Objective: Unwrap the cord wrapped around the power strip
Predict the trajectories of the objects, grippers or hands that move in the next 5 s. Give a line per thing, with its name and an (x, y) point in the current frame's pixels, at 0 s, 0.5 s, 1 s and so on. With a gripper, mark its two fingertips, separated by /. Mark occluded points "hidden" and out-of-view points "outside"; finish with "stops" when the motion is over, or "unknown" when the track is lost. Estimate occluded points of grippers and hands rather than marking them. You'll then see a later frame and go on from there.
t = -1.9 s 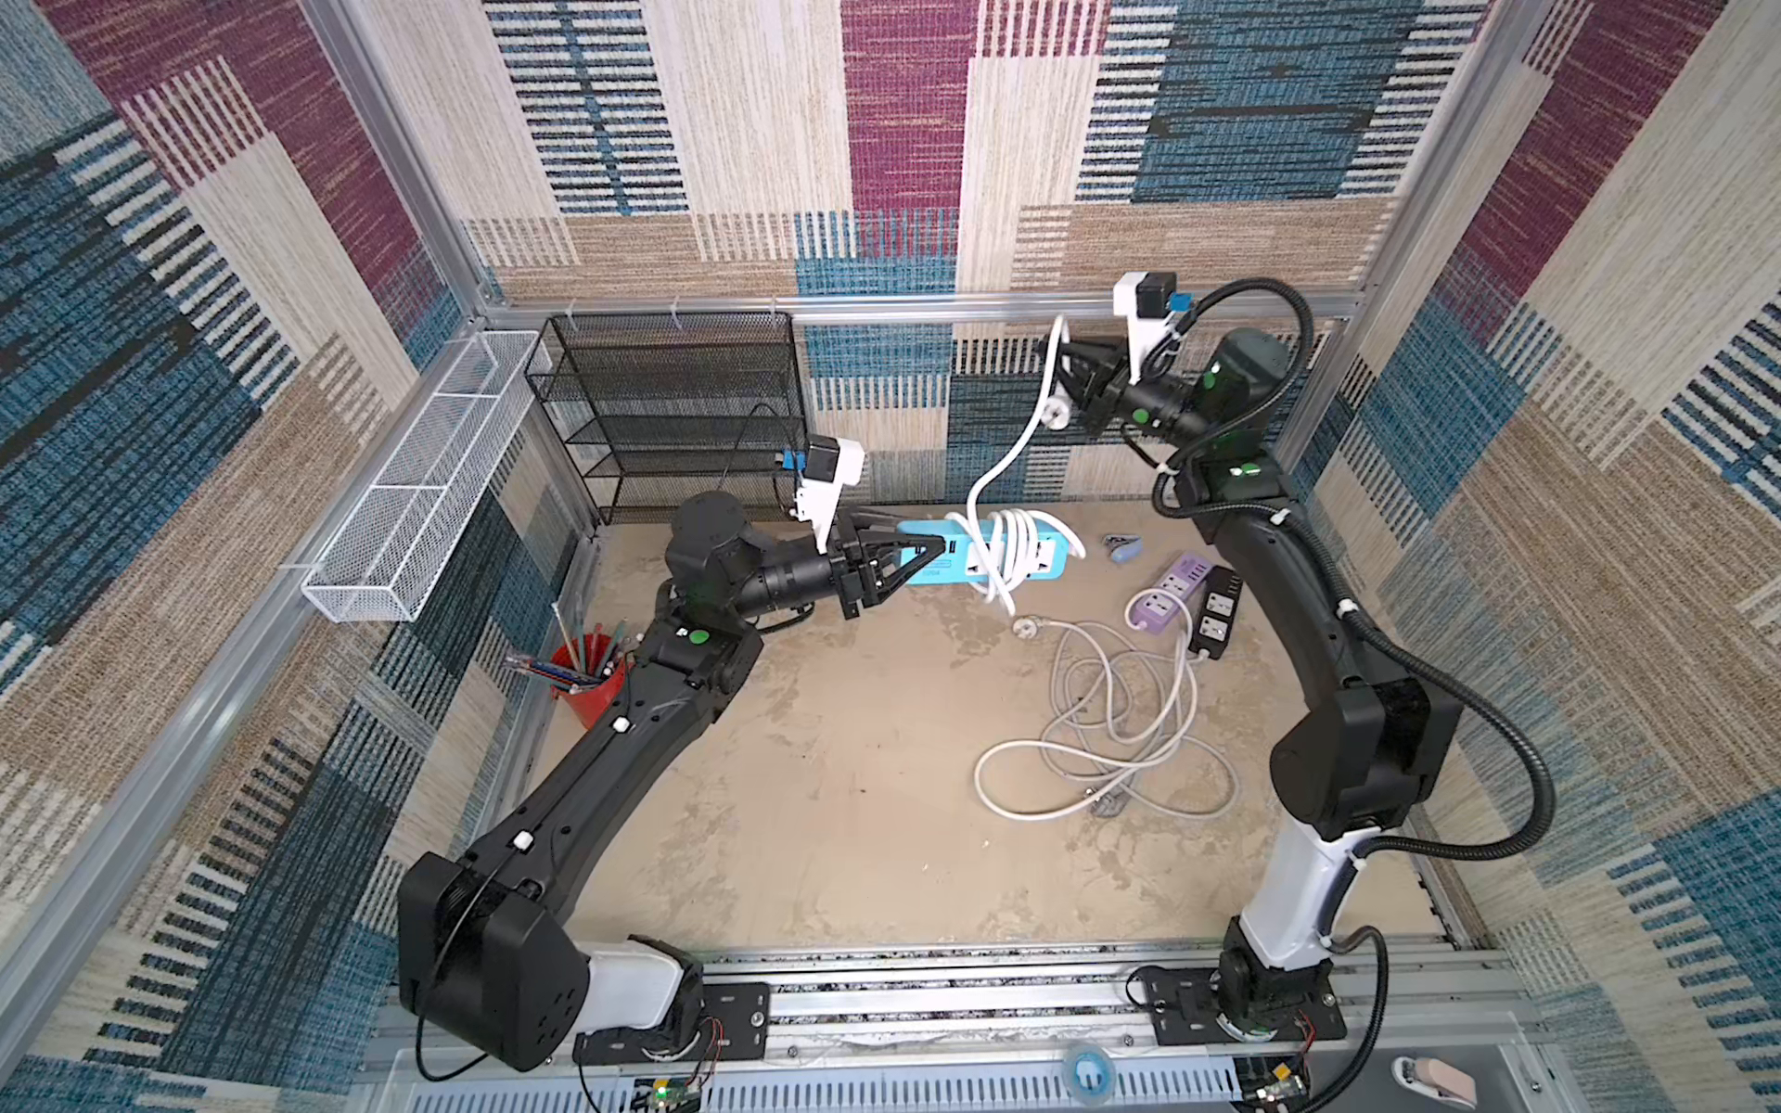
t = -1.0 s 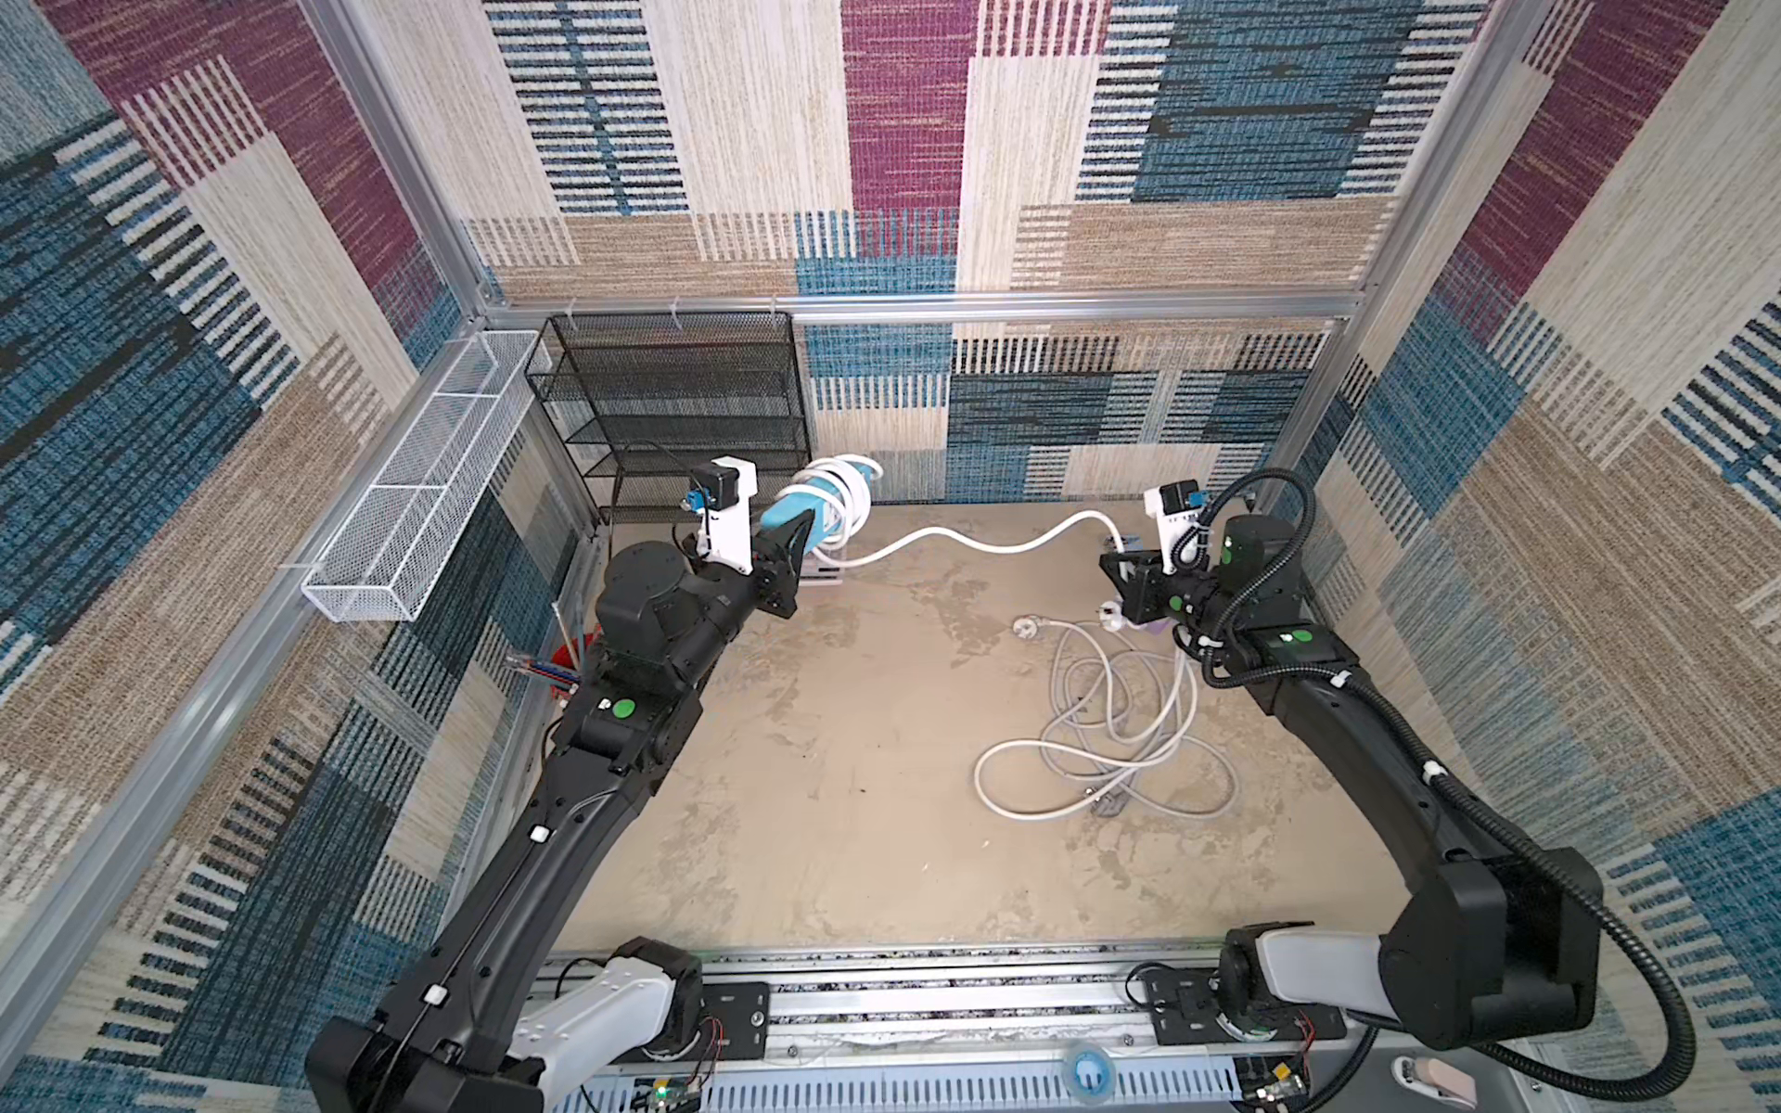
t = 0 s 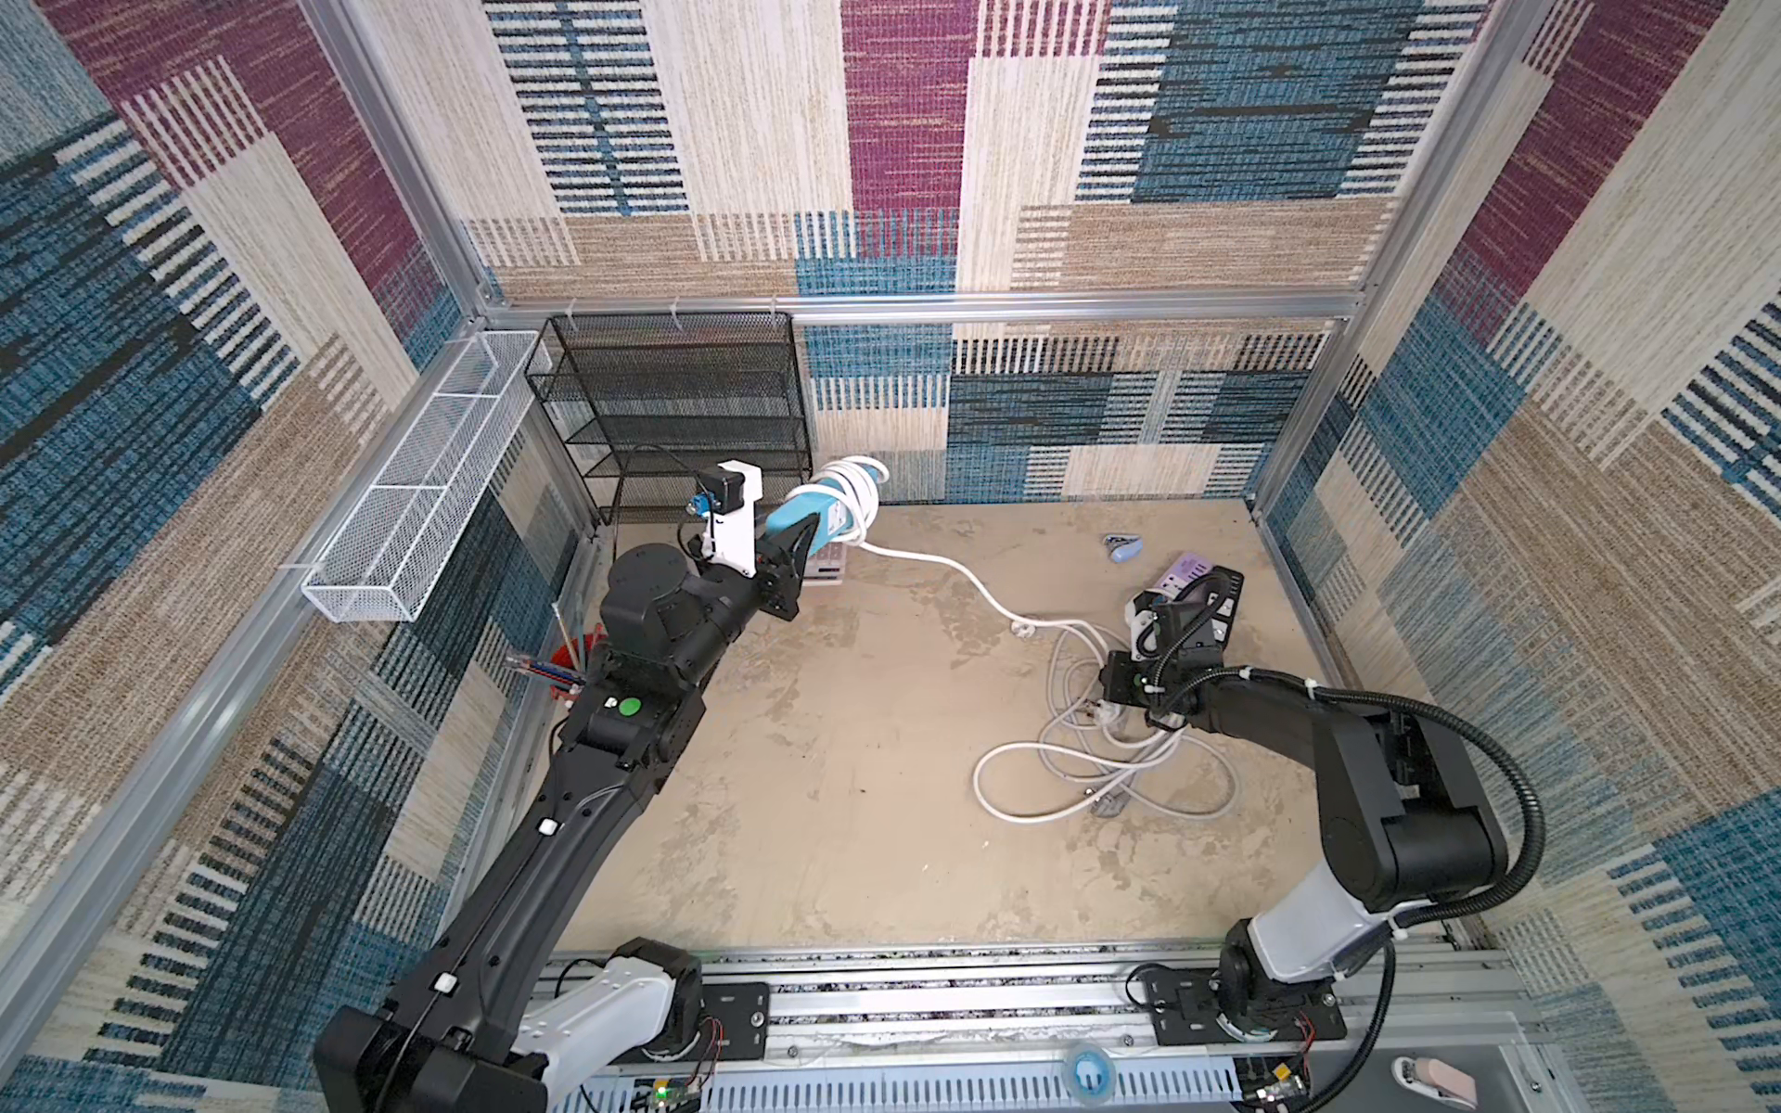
blue power strip: (821, 506) (847, 507) (876, 510) (892, 511) (898, 506) (899, 505) (893, 508) (886, 504) (889, 501) (935, 518) (891, 508)
white power cord: (885, 534) (910, 541) (937, 545) (954, 545) (963, 545) (971, 544) (979, 541) (964, 546) (948, 554) (988, 554) (975, 542)
robot's left gripper: (786, 508)/(812, 517) (810, 506)/(834, 516) (837, 502)/(858, 514) (851, 501)/(869, 514) (848, 499)/(866, 512) (878, 499)/(891, 511) (874, 500)/(889, 510) (834, 498)/(854, 504) (850, 489)/(867, 496) (887, 504)/(901, 514) (879, 506)/(895, 515)
robot's right gripper: (1102, 676)/(1111, 677) (1081, 611)/(1139, 614) (999, 580)/(1026, 549) (917, 575)/(932, 520) (917, 551)/(918, 546) (950, 479)/(951, 476) (1024, 449)/(1026, 445) (988, 587)/(990, 582) (934, 633)/(935, 630) (939, 516)/(941, 513) (1055, 420)/(1058, 417)

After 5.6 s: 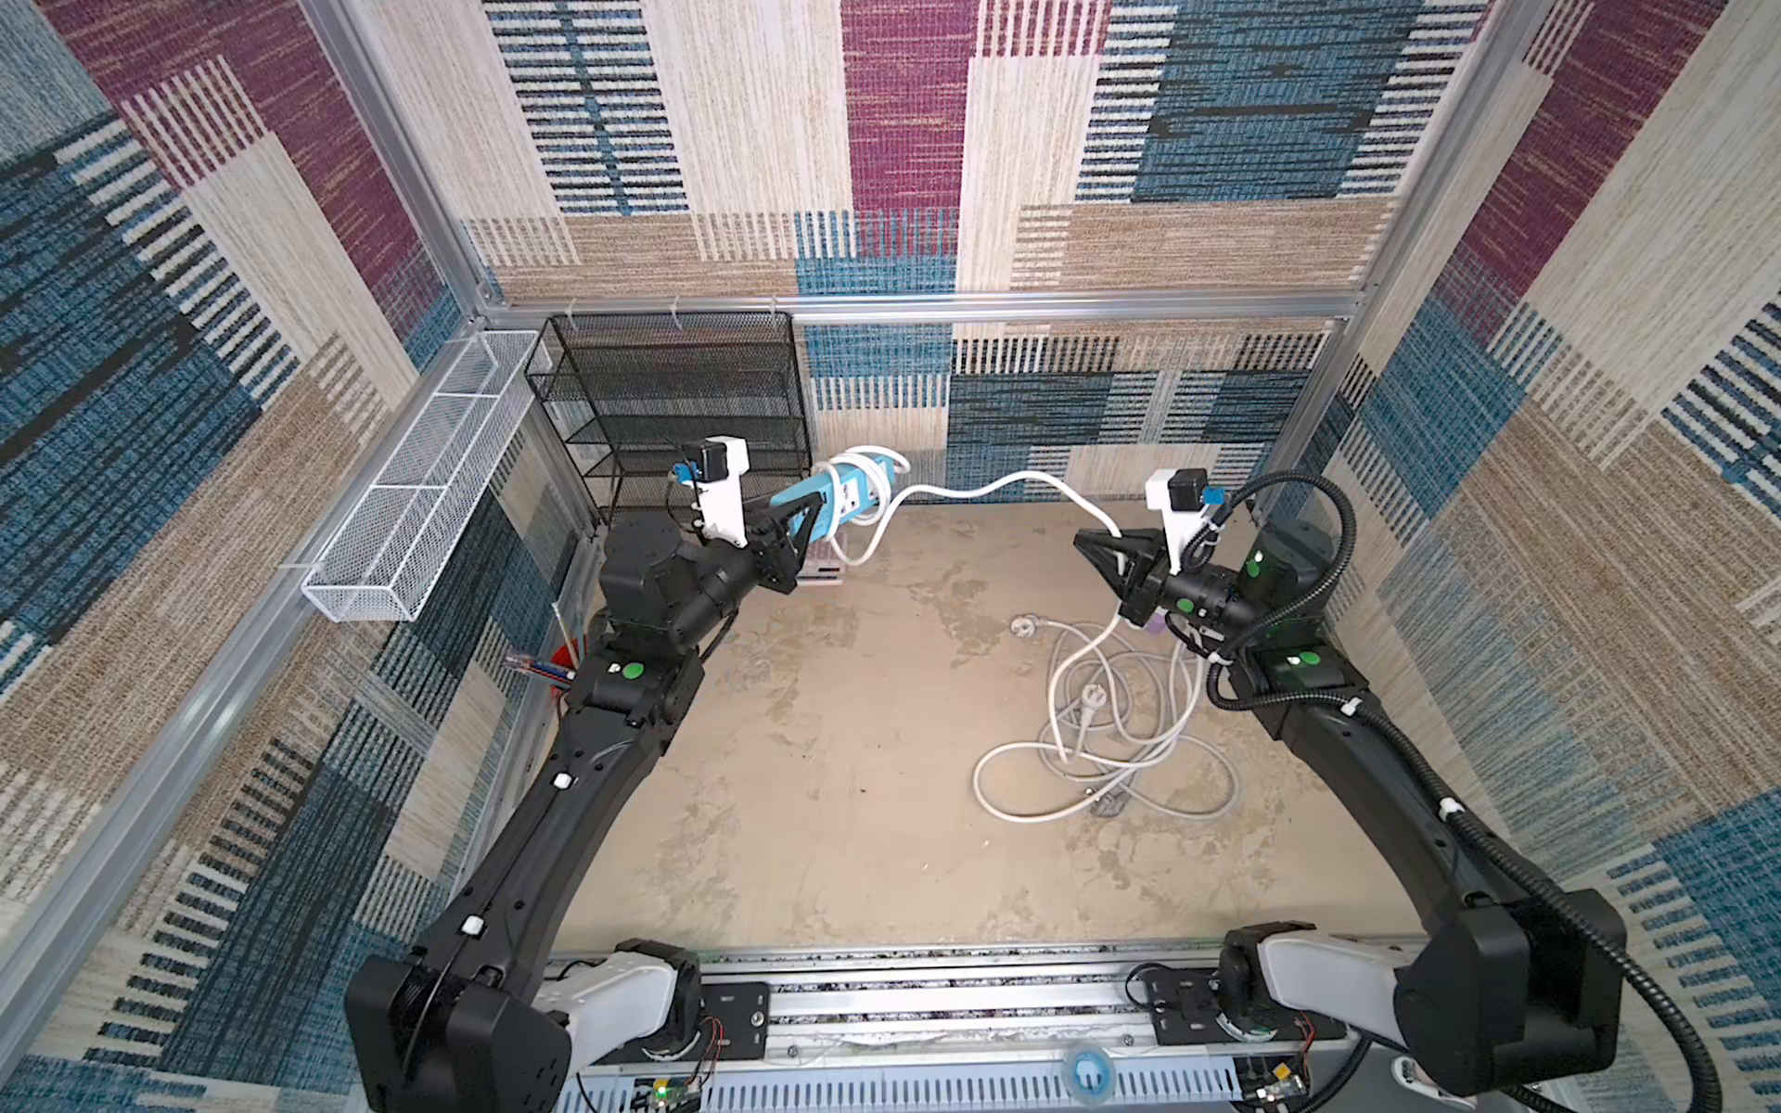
blue power strip: (835, 495) (801, 491) (767, 488) (780, 485) (816, 482) (843, 480) (867, 478) stops
white power cord: (949, 534) (921, 548) (893, 562) (899, 576) (919, 581) (937, 577) (954, 571) (971, 565) (979, 565) (973, 566) (958, 568)
robot's left gripper: (795, 492)/(818, 497) (721, 485)/(749, 489) (724, 490)/(751, 493) (741, 487)/(767, 491) (776, 482)/(798, 487) (818, 471)/(832, 480) (833, 468)/(844, 480) stops
robot's right gripper: (1075, 538)/(1078, 535) (1076, 631)/(1079, 631) (1075, 692)/(1079, 693) (1061, 677)/(1087, 683) (1033, 619)/(1078, 606) (960, 569)/(986, 516) (896, 539)/(928, 475) (887, 492)/(902, 461) (914, 464)/(917, 459) (967, 392)/(971, 387) (1009, 495)/(1012, 490)

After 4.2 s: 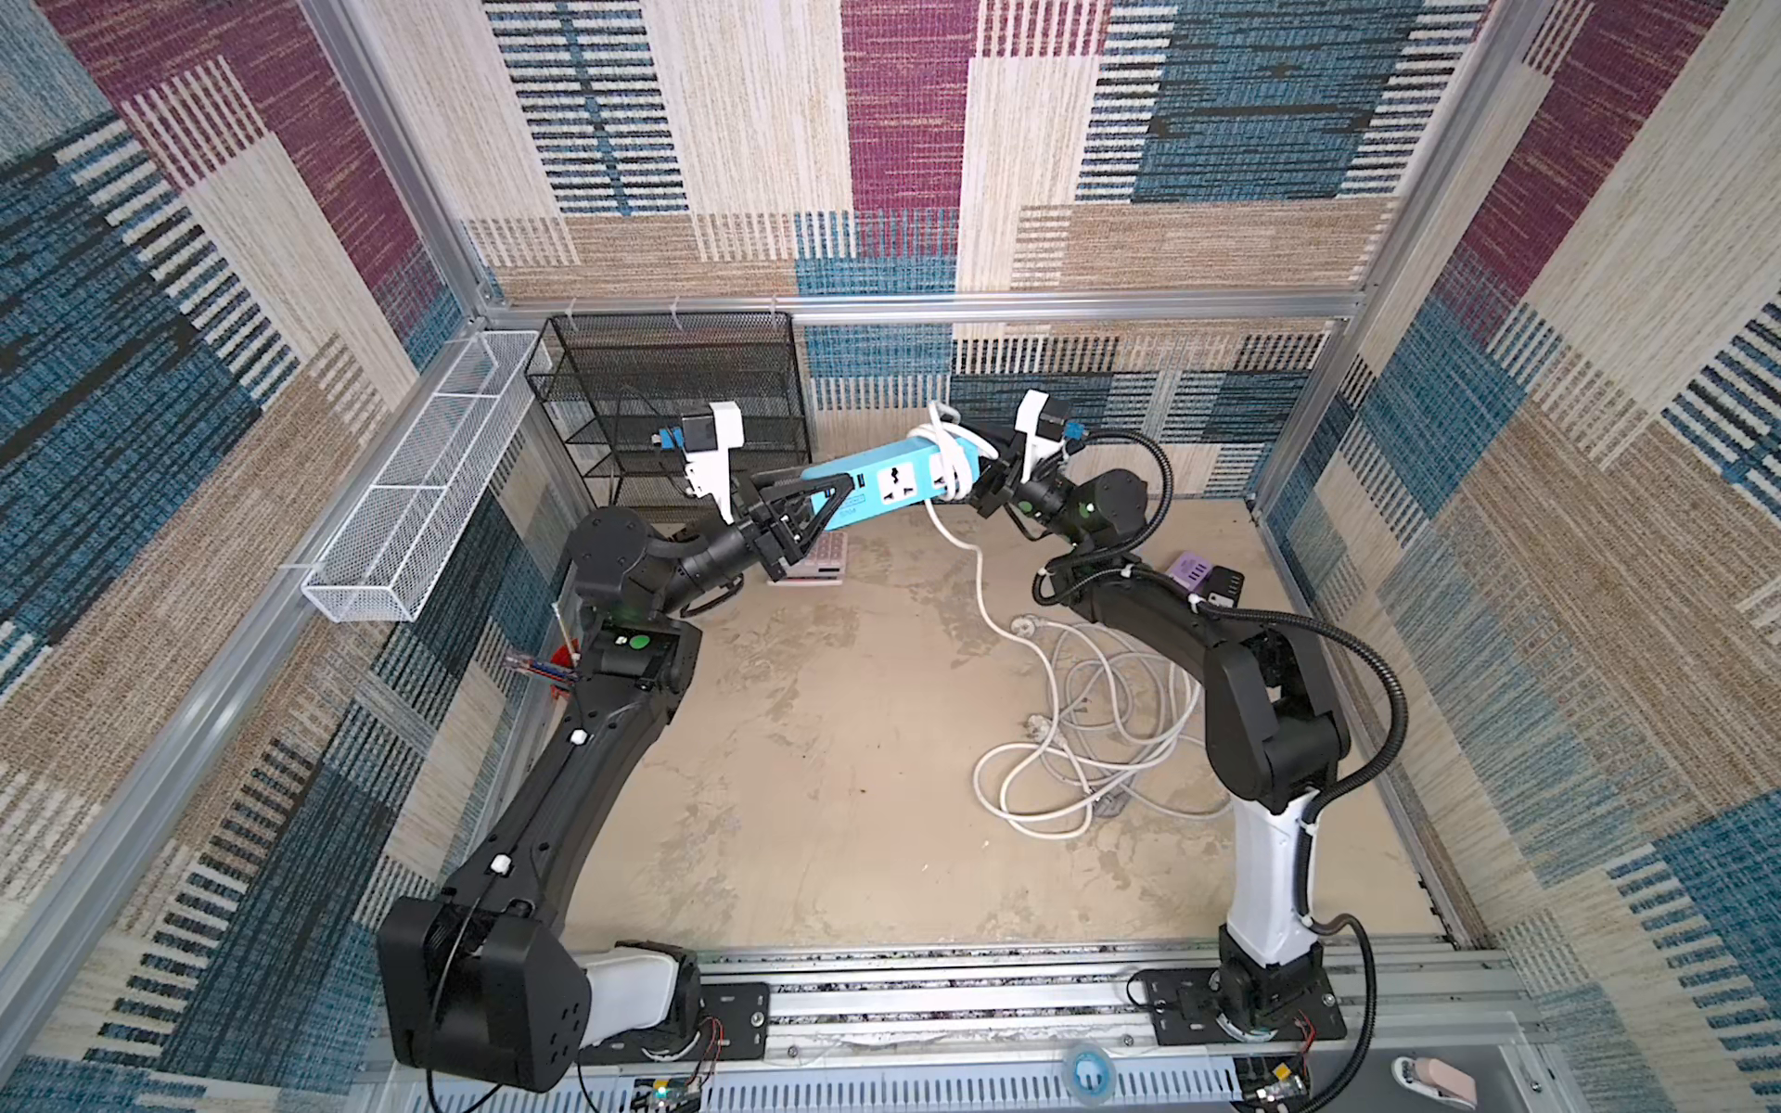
blue power strip: (890, 479) (884, 479) (877, 479) (876, 478) (924, 499) (989, 538) (955, 528) (865, 503) (775, 485) (739, 477) (739, 479)
white power cord: (982, 565) (967, 567) (952, 569) (941, 567) (974, 562) (1025, 567) (1037, 563) (1011, 582) (967, 609) (946, 622) (944, 629)
robot's left gripper: (839, 468)/(849, 480) (837, 472)/(848, 484) (827, 475)/(841, 484) (824, 470)/(838, 478) (866, 477)/(877, 487) (949, 523)/(957, 532) (916, 515)/(928, 521) (827, 498)/(850, 506) (737, 490)/(764, 493) (699, 488)/(727, 489) (704, 488)/(731, 490)
robot's right gripper: (941, 424)/(943, 420) (985, 425)/(989, 420) (975, 547)/(977, 541) (912, 613)/(914, 608) (932, 517)/(934, 514) (972, 391)/(974, 387) (1035, 372)/(1038, 367) (1065, 461)/(1069, 456) (1013, 581)/(1016, 579) (1021, 672)/(1024, 671) (1012, 704)/(1015, 703)

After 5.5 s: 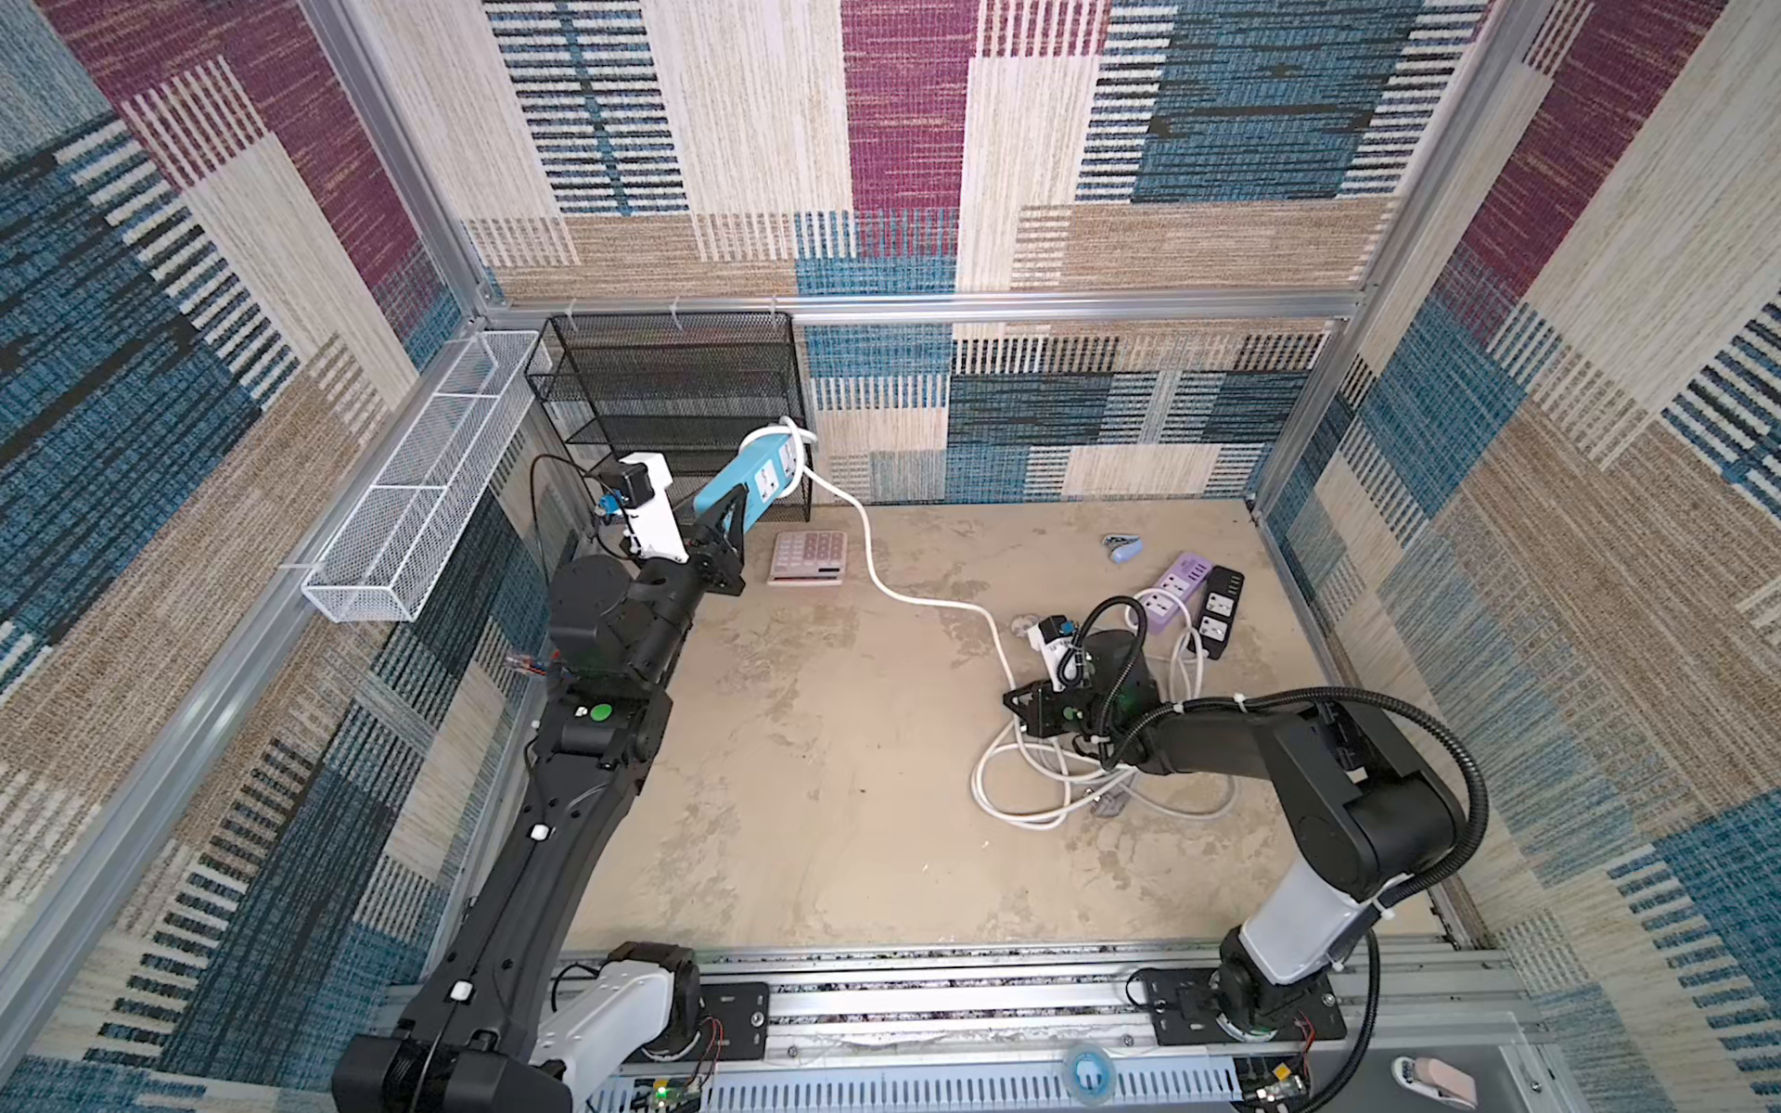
blue power strip: (749, 479) (771, 479) (829, 476) (862, 470) (882, 471) (896, 475) (893, 479) (876, 481) (868, 479) (882, 474) (924, 490)
white power cord: (946, 629) (943, 643) (963, 648) (972, 642) (976, 635) (981, 623) (992, 618) (974, 639) (945, 668) (941, 660) (971, 640)
robot's left gripper: (713, 487)/(739, 489) (736, 484)/(760, 488) (789, 471)/(807, 476) (814, 462)/(826, 470) (832, 467)/(842, 475) (844, 469)/(854, 478) (846, 471)/(857, 480) (824, 473)/(839, 480) (820, 474)/(834, 480) (831, 467)/(844, 474) (872, 482)/(883, 488)
robot's right gripper: (1007, 700)/(1010, 699) (989, 675)/(1027, 660) (968, 589)/(1007, 553) (942, 529)/(974, 478) (926, 495)/(933, 482) (925, 460)/(927, 455) (1003, 420)/(1006, 415) (994, 526)/(997, 520) (919, 631)/(920, 625) (897, 591)/(899, 587) (919, 456)/(921, 452)

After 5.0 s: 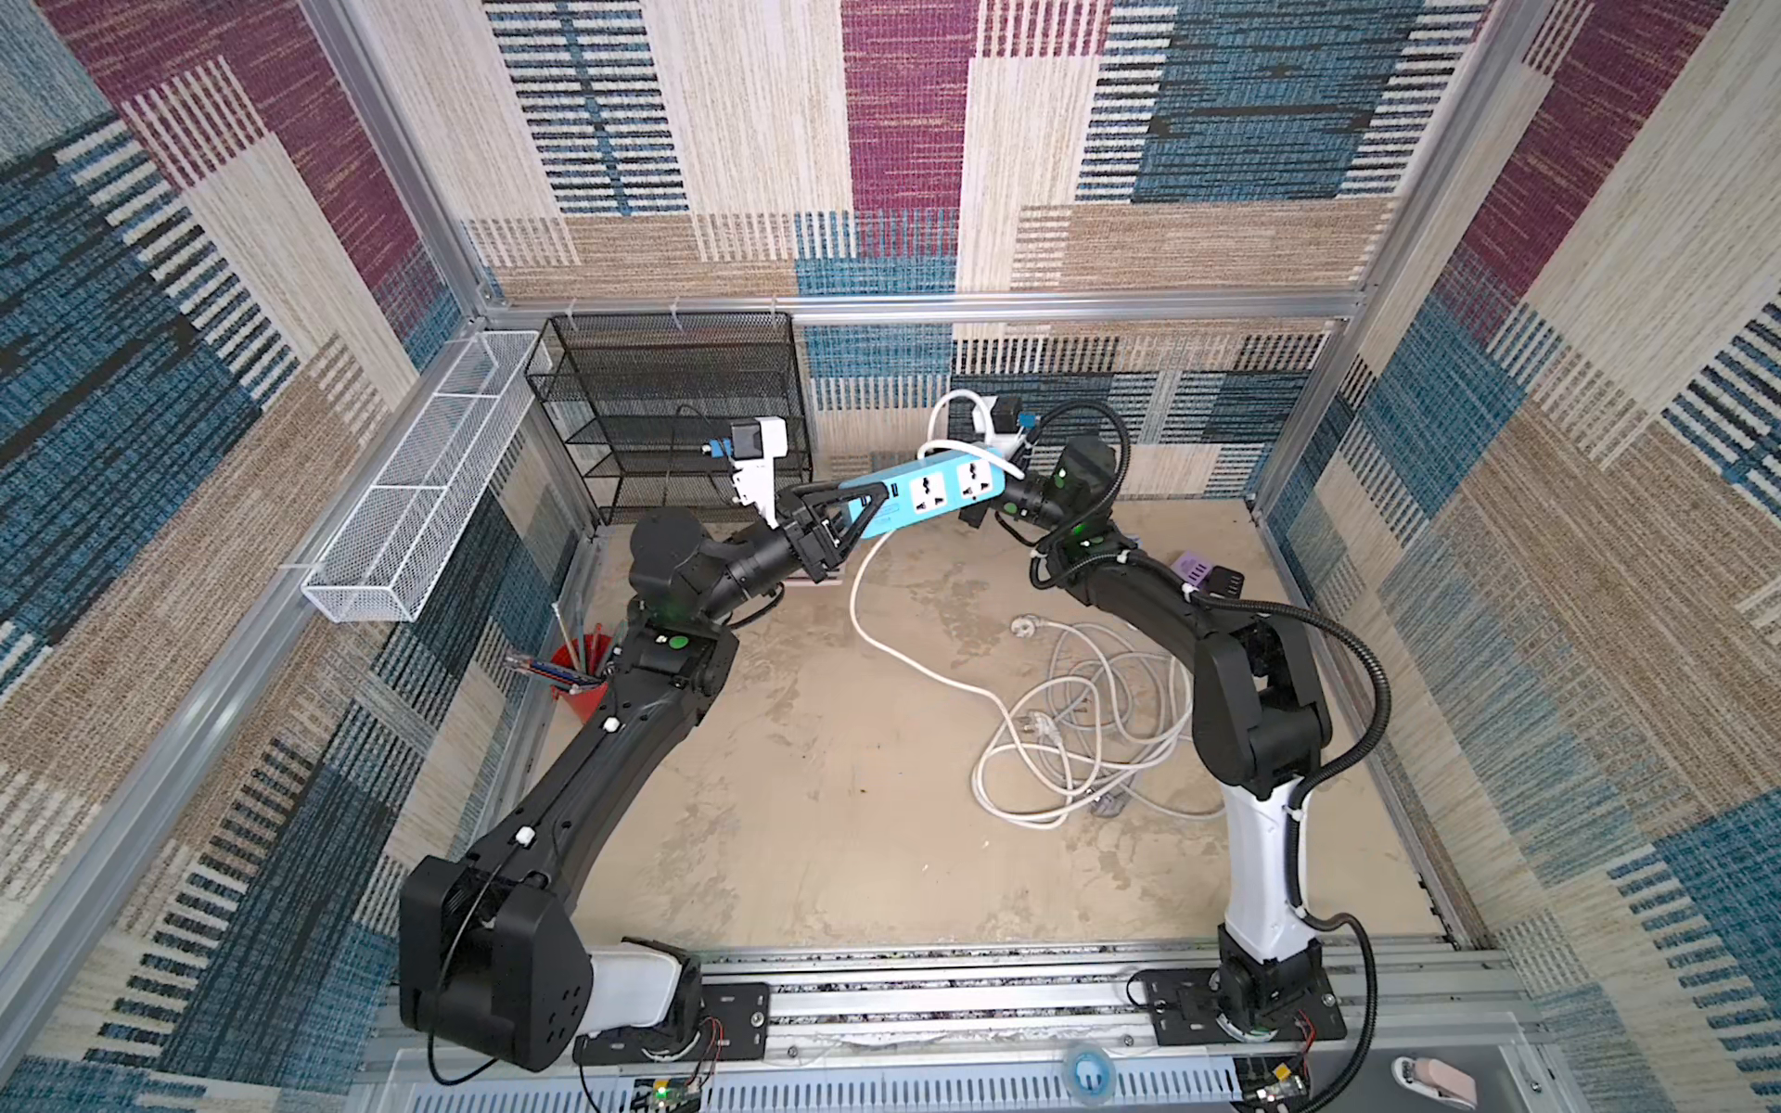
blue power strip: (924, 490) (946, 509) (874, 490) (807, 483) (765, 481) (777, 484) (788, 495) (817, 496) (845, 497) (873, 502) (893, 514)
white power cord: (971, 640) (1021, 601) (1010, 629) (1003, 645) (995, 667) (1002, 677) (1004, 679) (1014, 682) (1024, 685) (1034, 688) (1039, 691)
robot's left gripper: (872, 482)/(883, 488) (895, 496)/(907, 500) (832, 483)/(850, 487) (769, 485)/(794, 489) (724, 486)/(750, 488) (738, 487)/(763, 489) (739, 491)/(762, 491) (752, 477)/(774, 477) (778, 470)/(797, 471) (837, 483)/(856, 486) (850, 493)/(868, 496)
robot's right gripper: (919, 456)/(921, 452) (1018, 392)/(1022, 387) (1066, 459)/(1070, 455) (1060, 538)/(1064, 535) (1058, 597)/(1062, 596) (1093, 613)/(1098, 613) (1099, 621)/(1103, 621) (1067, 595)/(1120, 592) (1047, 542)/(1102, 507) (957, 528)/(998, 449) (896, 549)/(922, 465)

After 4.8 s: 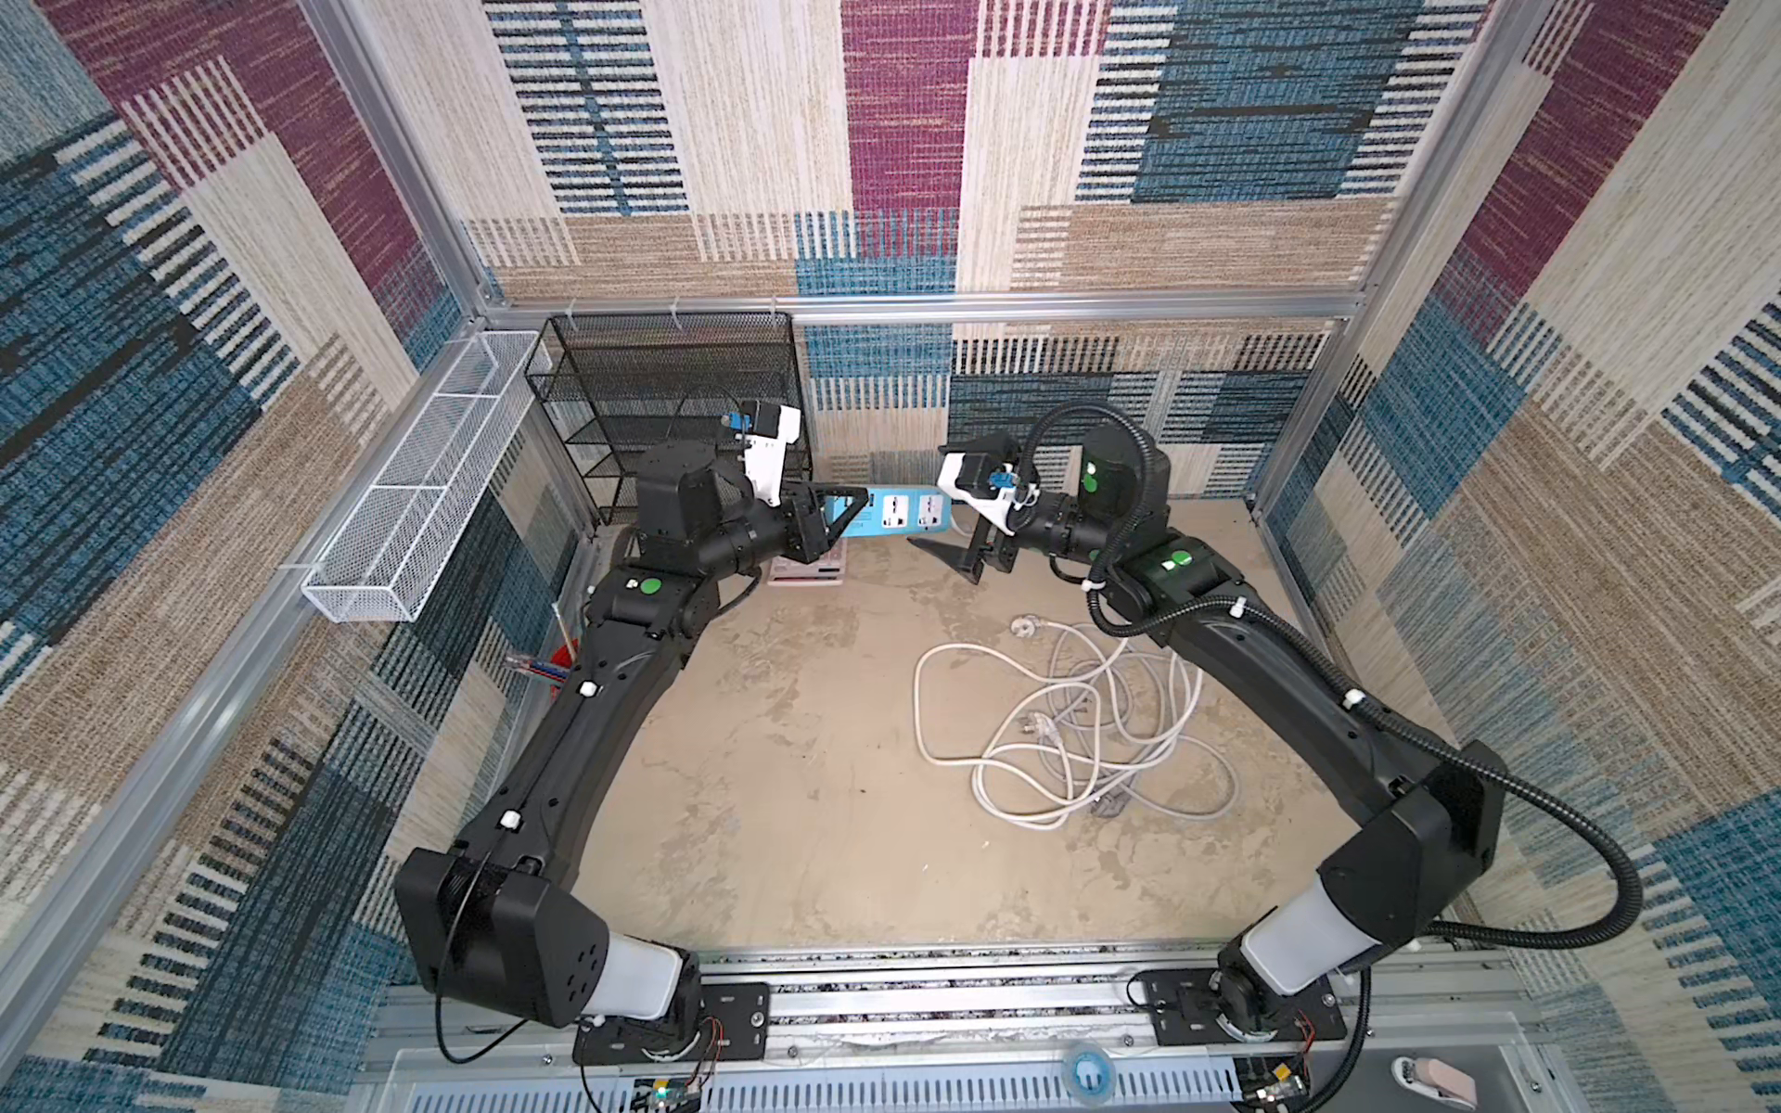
blue power strip: (888, 512) (902, 518) (902, 518) (915, 508) (986, 494) (1040, 511) (1061, 546) (1075, 569) stops
robot's left gripper: (848, 491)/(865, 495) (857, 495)/(875, 500) (855, 488)/(872, 492) (834, 487)/(871, 495) (788, 480)/(852, 490) stops
robot's right gripper: (911, 536)/(941, 451) (890, 542)/(915, 467) (892, 538)/(901, 503) (896, 534)/(909, 494) (971, 515)/(993, 492) (1034, 535)/(1060, 526) (1056, 566)/(1083, 558) (1061, 580)/(1088, 573) (1051, 577)/(1105, 564) (1055, 544)/(1111, 532) (1041, 539)/(1092, 529)

